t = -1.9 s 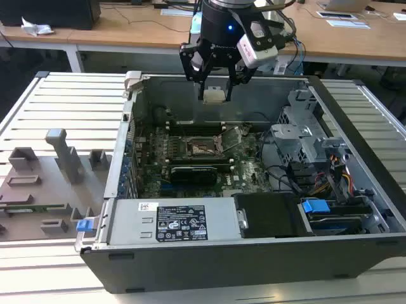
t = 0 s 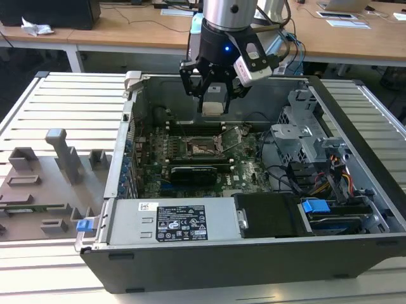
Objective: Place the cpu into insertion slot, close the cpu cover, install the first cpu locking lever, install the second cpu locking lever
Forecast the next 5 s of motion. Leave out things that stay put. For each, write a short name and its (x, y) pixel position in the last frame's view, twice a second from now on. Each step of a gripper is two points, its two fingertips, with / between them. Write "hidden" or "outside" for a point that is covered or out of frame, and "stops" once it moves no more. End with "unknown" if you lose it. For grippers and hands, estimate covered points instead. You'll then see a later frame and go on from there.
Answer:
silver square CPU: (213, 109) (212, 111) (212, 113) (211, 115) (211, 118) (211, 120) (211, 122) (211, 124) (210, 126) stops
gripper: (223, 112)/(202, 111) (223, 114)/(202, 113) (223, 117)/(201, 116) (222, 118)/(201, 118) (222, 121)/(201, 120) (222, 123)/(201, 122) (221, 125)/(201, 124) (221, 126)/(201, 126) (221, 128)/(200, 128) (220, 132)/(200, 131) (221, 133)/(201, 132)

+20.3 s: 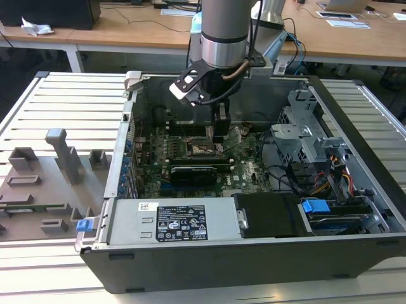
silver square CPU: (216, 132) (216, 133) (216, 133) (216, 133) (216, 133) (215, 133) (215, 134) (209, 133) (204, 133) stops
gripper: (218, 142)/(216, 129) (217, 143)/(217, 129) (217, 143)/(217, 130) (216, 143)/(217, 130) (217, 143)/(217, 130) (218, 143)/(215, 130) (218, 143)/(215, 129) (210, 143)/(208, 129) (206, 141)/(203, 128) stops

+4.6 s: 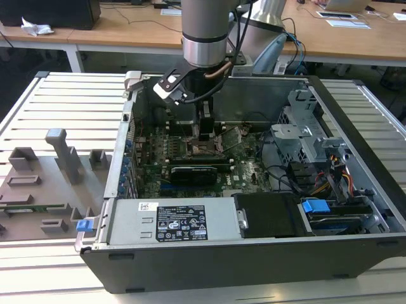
silver square CPU: (202, 131) (202, 133) (202, 136) (201, 137) (201, 138) (201, 139) (201, 142) (202, 144) stops
gripper: (204, 140)/(202, 127) (203, 142)/(201, 129) (203, 145)/(201, 132) (203, 146)/(201, 133) (203, 148)/(201, 134) (202, 149)/(200, 136) (202, 151)/(201, 138) (203, 152)/(201, 139) stops

